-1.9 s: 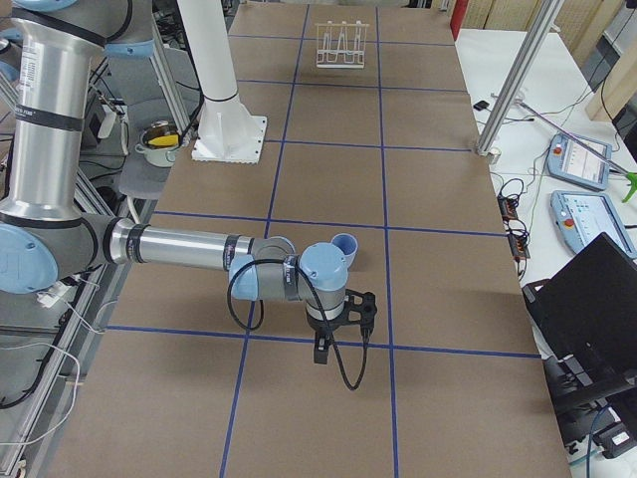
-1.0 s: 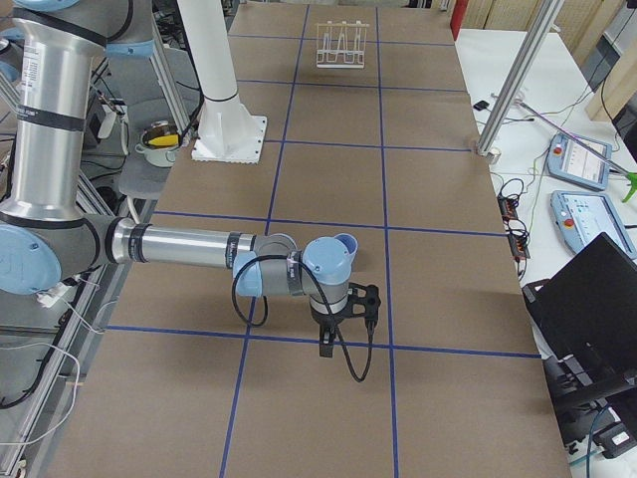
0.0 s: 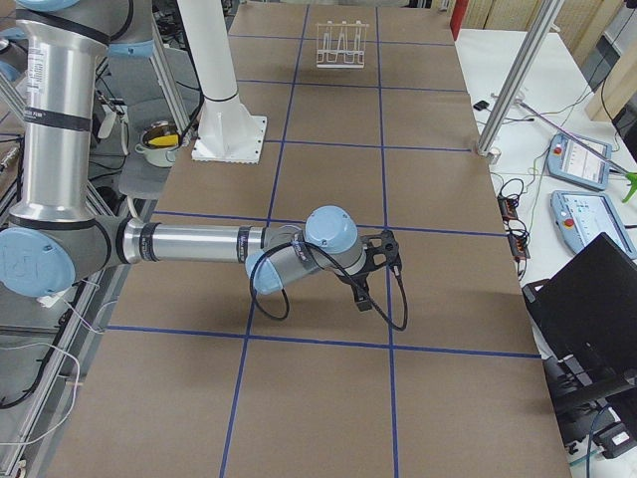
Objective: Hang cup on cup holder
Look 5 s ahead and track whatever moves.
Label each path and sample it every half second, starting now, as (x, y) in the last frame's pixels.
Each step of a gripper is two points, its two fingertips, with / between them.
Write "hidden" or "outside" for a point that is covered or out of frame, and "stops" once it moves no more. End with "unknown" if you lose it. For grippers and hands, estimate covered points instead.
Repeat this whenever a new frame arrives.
light blue cup: hidden hidden (343, 251) (343, 251) (339, 249) hidden hidden hidden hidden hidden (329, 51)
robot's left gripper: outside outside outside outside outside outside outside outside outside (370, 10)/(362, 0) (360, 26)/(350, 11)
robot's right gripper: (358, 268)/(366, 301) (363, 234)/(372, 263) (352, 238)/(360, 264) (337, 251)/(346, 275) (340, 255)/(342, 260) (350, 237)/(350, 238) (371, 196)/(371, 197) (382, 153)/(382, 154) (372, 105)/(372, 106) (348, 76)/(348, 78) (334, 66)/(335, 67)

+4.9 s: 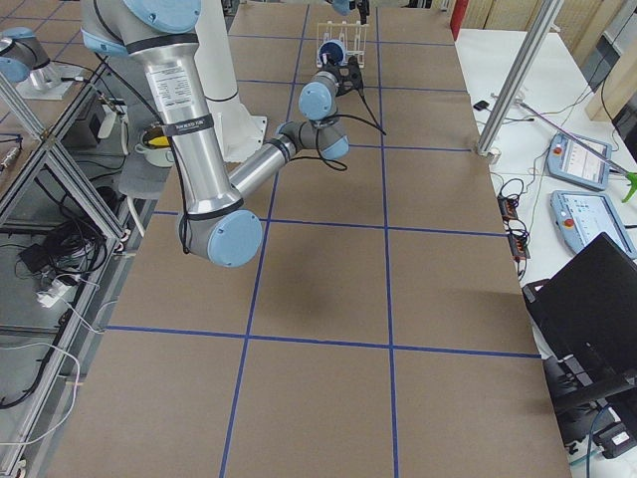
light blue cup: (331, 53) (316, 36) (310, 25) (311, 21) (316, 20) (320, 17) (324, 15) stops
robot's left gripper: (362, 25)/(351, 11) (350, 24)/outside (342, 22)/outside (336, 17)/outside (334, 17)/outside (331, 20)/outside (330, 22)/outside stops
robot's right gripper: (336, 67)/(336, 68) (318, 52)/(319, 53) (310, 38)/(310, 39) (311, 38)/(312, 39) (317, 37)/(318, 38) (322, 35)/(323, 36) (325, 31)/(326, 33) stops

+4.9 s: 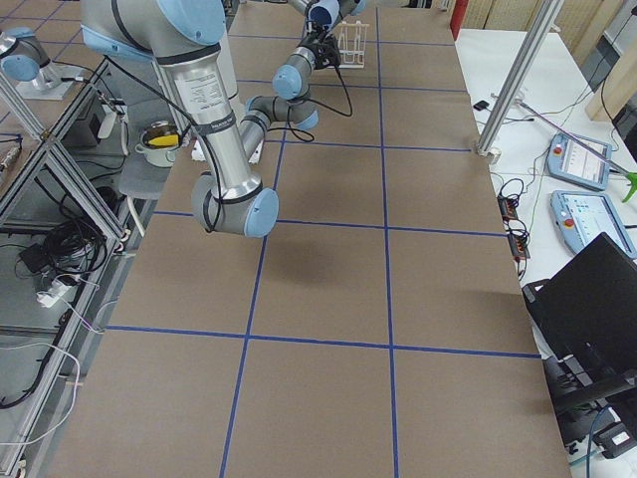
light blue cup: (323, 13) (324, 13) (324, 13) (324, 14) (323, 14) (325, 17) (332, 23) (338, 25) (339, 19) (342, 15) (347, 15)
robot's left gripper: (328, 21)/outside (327, 19)/outside (327, 20)/(328, 1) (327, 20)/(328, 1) (327, 20)/(328, 1) (327, 20)/(328, 1) (332, 25)/(331, 7) (345, 26)/(342, 11) (343, 15)/(339, 5) (343, 5)/(339, 2) (349, 5)/(344, 7)
robot's right gripper: (325, 29)/(326, 30) (326, 29)/(327, 30) (326, 23)/(328, 31) (322, 19)/(329, 45) (325, 29)/(331, 56) (351, 55)/(356, 83) (386, 90)/(387, 118) (409, 136)/(411, 163) (414, 188)/(423, 214) (397, 236)/(412, 262) (381, 253)/(395, 281)

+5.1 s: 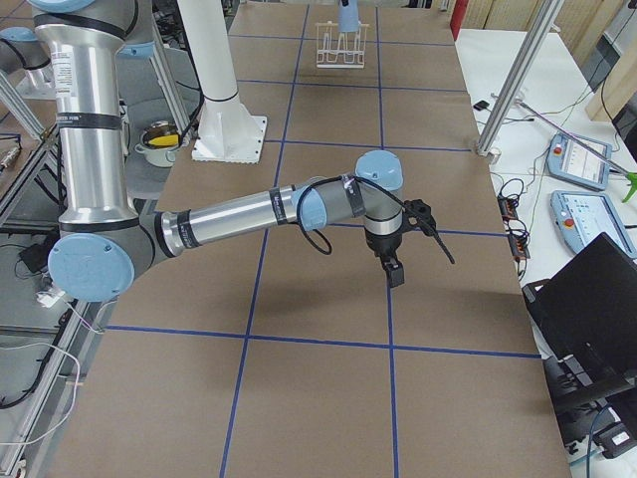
light blue cup: (348, 15) (349, 15) (350, 16) (352, 17) (357, 20) (361, 23) (362, 25) (361, 27) (360, 29) (360, 33) (360, 38)
robot's left gripper: (349, 5)/(344, 7) outside/(339, 5) (346, 1)/(342, 9) (358, 5)/(354, 14) (369, 9)/(365, 18) (366, 13)/(362, 21) (364, 15)/(359, 22) (361, 16)/(357, 24) (362, 19)/(359, 26) (366, 23)/(363, 30) (364, 29)/(361, 36)
robot's right gripper: (380, 255)/(394, 283) (374, 265)/(386, 293) (370, 268)/(382, 297) stops

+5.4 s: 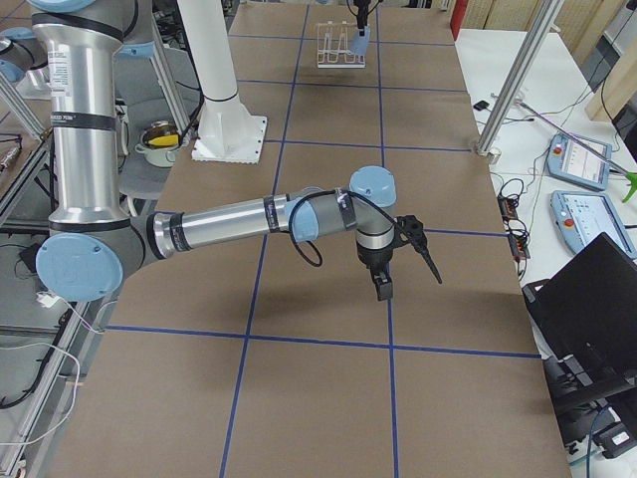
robot's left gripper: (362, 32)/(360, 39) (365, 29)/(361, 39) (369, 23)/(364, 33) outside outside outside outside outside outside stops
robot's right gripper: (371, 268)/(382, 297) (371, 268)/(383, 297) (370, 269)/(382, 298) (361, 282)/(370, 312) (354, 295)/(362, 327) (352, 298)/(359, 331) (352, 299)/(359, 332) (352, 299)/(358, 332) (350, 301)/(357, 334) (348, 303)/(353, 336) (347, 309)/(352, 342)

